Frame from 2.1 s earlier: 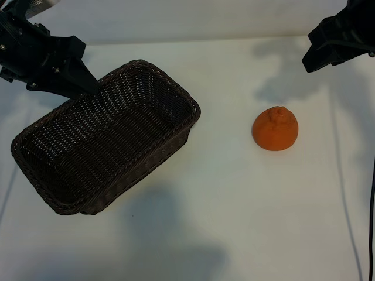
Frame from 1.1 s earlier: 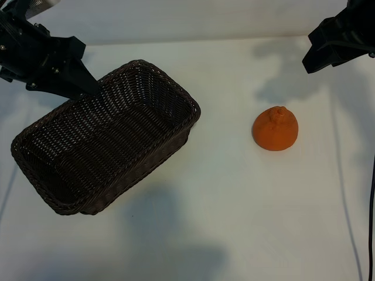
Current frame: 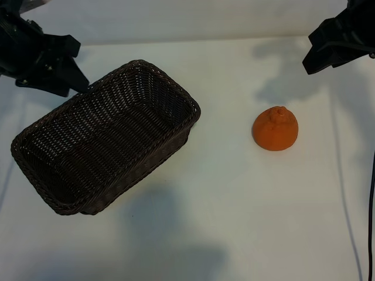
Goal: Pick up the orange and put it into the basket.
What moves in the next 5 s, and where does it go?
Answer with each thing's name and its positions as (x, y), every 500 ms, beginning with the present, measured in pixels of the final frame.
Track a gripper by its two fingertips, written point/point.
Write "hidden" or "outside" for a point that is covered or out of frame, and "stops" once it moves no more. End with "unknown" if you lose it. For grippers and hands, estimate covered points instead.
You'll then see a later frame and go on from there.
dark brown wicker basket: (106, 138) (106, 138) (106, 138) (106, 138) (106, 138) (106, 138) (106, 138) (106, 138) (108, 138) (112, 138) (116, 139)
robot's left gripper: (70, 92)/(89, 88) (25, 74)/(47, 70) outside outside/(13, 141) outside outside outside/(12, 166) outside/(21, 160) (22, 179)/(41, 167) (30, 175)/(44, 165) (40, 162)/(48, 157)

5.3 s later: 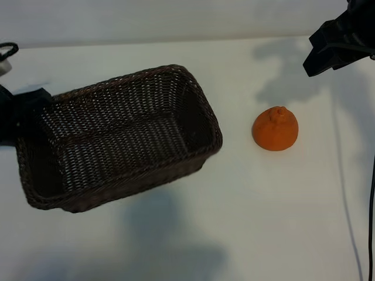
dark brown wicker basket: (118, 139) (113, 125) (132, 102) (151, 107) (163, 120) (170, 126) (173, 128) (174, 130) stops
robot's left gripper: (36, 148)/(45, 144) (32, 127)/(40, 125) (48, 95)/(56, 93) (90, 90)/(97, 88) (98, 107)/(105, 106) (107, 112)/(114, 111) (107, 115)/(114, 114) (106, 117)/(115, 115) (103, 119)/(124, 113) (102, 118)/(124, 112) (86, 96)/(110, 91)

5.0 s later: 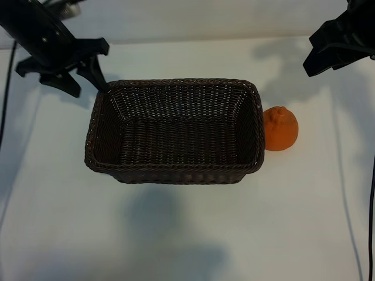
robot's left gripper: (83, 94)/(107, 89) (68, 73)/(93, 68) (62, 92)/(87, 90) (64, 112)/(89, 109) stops
robot's right gripper: (307, 70)/(328, 65) (307, 70)/(328, 65) (307, 70)/(328, 65) (307, 70)/(328, 65) (307, 67)/(328, 61) (308, 79)/(328, 73) (294, 99)/(310, 93) (284, 109)/(297, 100) (283, 107)/(297, 96) (281, 119)/(293, 109) (276, 124)/(288, 115)

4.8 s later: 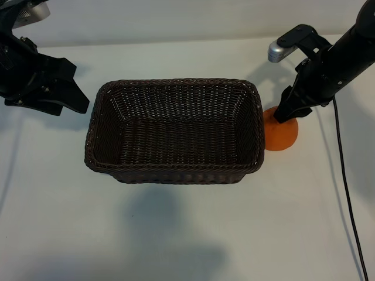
orange with knobby top: (275, 129) (276, 128) (277, 127) (283, 114) (292, 94) (281, 86) (249, 94) (214, 103) (178, 113) (187, 135) (185, 143)
robot's right gripper: (278, 120)/(290, 110) (271, 126)/(283, 117) (280, 122)/(281, 122) (289, 119)/(290, 118) (297, 78)/(298, 77) (294, 74)/(296, 73) (245, 87)/(246, 86) (190, 90)/(191, 88) (174, 106)/(176, 104) (183, 131)/(184, 129) (184, 132)/(186, 129)

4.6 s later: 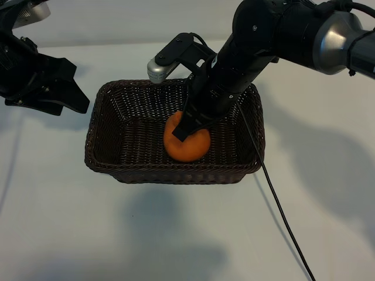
orange with knobby top: (186, 137) (185, 143) (185, 149) stops
robot's right gripper: (183, 131)/(184, 130) (183, 134)/(187, 129) (181, 147)/(196, 128) (197, 119)/(210, 96) (243, 112)/(258, 94) (310, 90)/(327, 79) (329, 82)/(347, 71) (338, 68)/(351, 49) (337, 60)/(354, 55) (340, 61)/(358, 61) (326, 97)/(341, 97)

